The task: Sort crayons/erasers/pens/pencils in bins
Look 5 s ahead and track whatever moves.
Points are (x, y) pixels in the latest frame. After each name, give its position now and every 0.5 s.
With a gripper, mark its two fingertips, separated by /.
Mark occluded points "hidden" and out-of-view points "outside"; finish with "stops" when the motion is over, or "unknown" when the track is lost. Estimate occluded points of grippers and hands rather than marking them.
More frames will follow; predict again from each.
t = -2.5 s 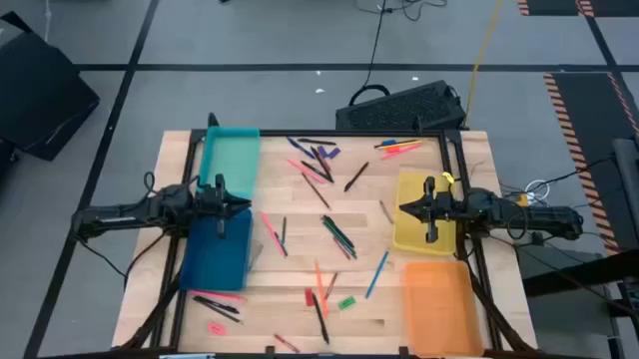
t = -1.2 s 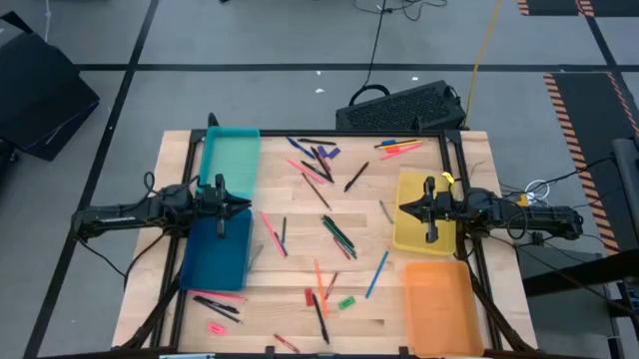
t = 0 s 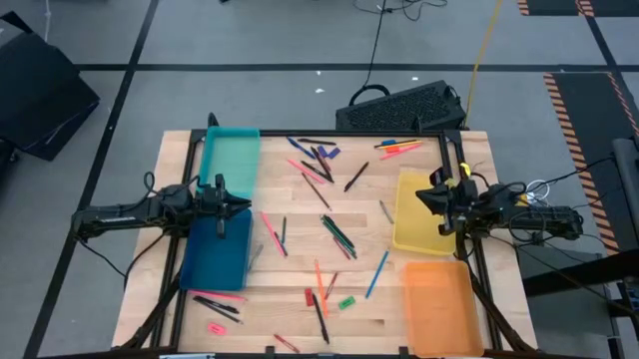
black pen: (356, 177) (356, 177) hidden hidden hidden (356, 177) (356, 177) hidden hidden hidden (403, 209)
robot's right gripper: (411, 195)/(411, 195) (382, 187)/(383, 182) (331, 185)/(333, 171) (343, 197)/(344, 185) (355, 188)/(353, 175) (358, 180)/(356, 168) (358, 183)/(356, 179) (355, 191)/(355, 188) (354, 191)/(353, 189) (350, 193)/(350, 191) (382, 206)/(383, 204)

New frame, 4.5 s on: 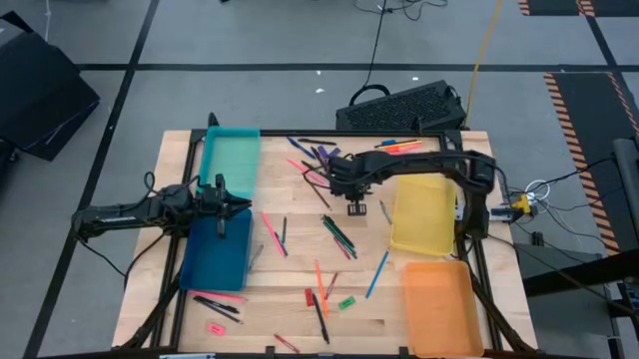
black pen: hidden (403, 209) (422, 220) (427, 214) stops
blue pen: (301, 148) (301, 148) (301, 148) (301, 148) (301, 148) (301, 148) (301, 148) (299, 148) (294, 152) (289, 155) (288, 156)
pink pencil: (306, 172) (306, 172) (306, 172) (306, 172) (306, 172) (306, 172) (306, 172) (305, 172) (303, 175) (301, 181) (301, 183)
robot's right gripper: (350, 193)/(350, 191) (382, 206)/(383, 204) (419, 213)/(421, 212) (411, 206)/(417, 202) (358, 192)/(363, 186) (329, 189)/(334, 180) (326, 178)/(333, 168) (326, 182)/(332, 174) (328, 182)/(330, 178) (327, 185)/(328, 183) (332, 189)/(332, 187)

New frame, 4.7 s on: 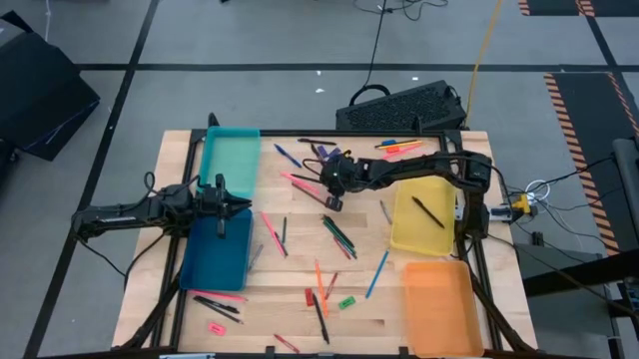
robot's right gripper: (324, 185)/(325, 183) (361, 200)/(362, 198) (429, 206)/(432, 204) (436, 221)/(439, 220) (427, 220)/(434, 215) (377, 204)/(384, 198) (330, 198)/(335, 192) (322, 173)/(328, 169) (321, 172)/(327, 169) (320, 175)/(323, 173) (328, 188)/(329, 187)

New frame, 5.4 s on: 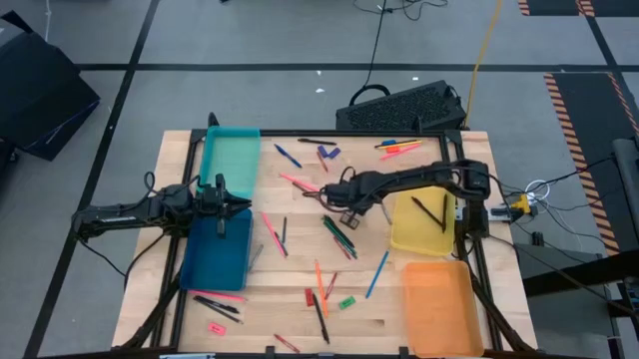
black pen: hidden hidden (353, 203) (353, 203) (365, 202) (397, 204) (424, 216) (428, 223) stops
robot's right gripper: (362, 203)/(363, 202) (351, 207)/(355, 201) (347, 204)/(350, 199) (354, 207)/(356, 205) (351, 202)/(352, 201) (406, 187)/(408, 186) (420, 211)/(422, 210) (412, 213)/(419, 209) (377, 219)/(381, 214) (395, 237)/(397, 230) (349, 211)/(352, 202)

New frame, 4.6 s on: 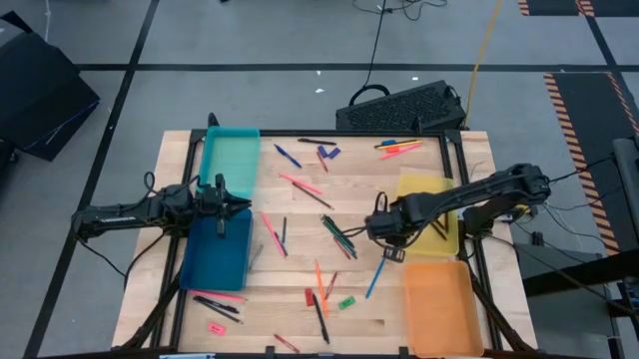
black pen: (316, 142) (316, 142) (316, 142) (316, 142) (316, 142) (317, 142) (322, 146) (337, 174) (352, 203) (356, 204) (366, 201)
robot's right gripper: (392, 237)/(394, 230) (347, 205)/(350, 195) (327, 167)/(332, 156) (322, 146)/(326, 136) (330, 145)/(332, 138) (337, 142)/(337, 140) (345, 151)/(345, 150) (362, 170)/(362, 169) (374, 208)/(375, 204) (357, 206)/(358, 199) (354, 204)/(354, 202)

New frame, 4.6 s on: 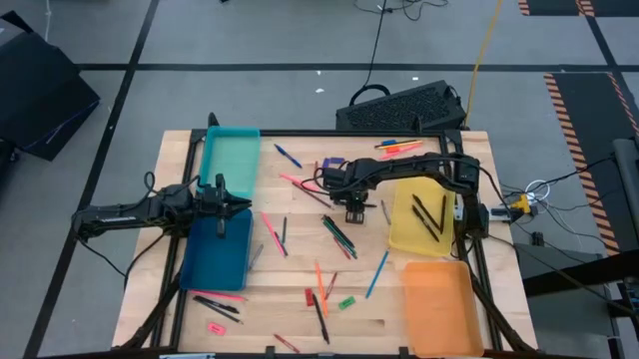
black pen: (356, 204) (370, 200) (383, 196) (396, 192) (412, 205) (425, 215) stops
robot's right gripper: (355, 205)/(355, 198) (355, 205)/(355, 204) (358, 200)/(359, 199) (392, 188)/(393, 186) (425, 207)/(427, 207) (415, 207)/(421, 203) (368, 217)/(372, 210) (335, 245)/(338, 236) (337, 230)/(341, 223) (344, 231)/(347, 225) (346, 227)/(347, 226)

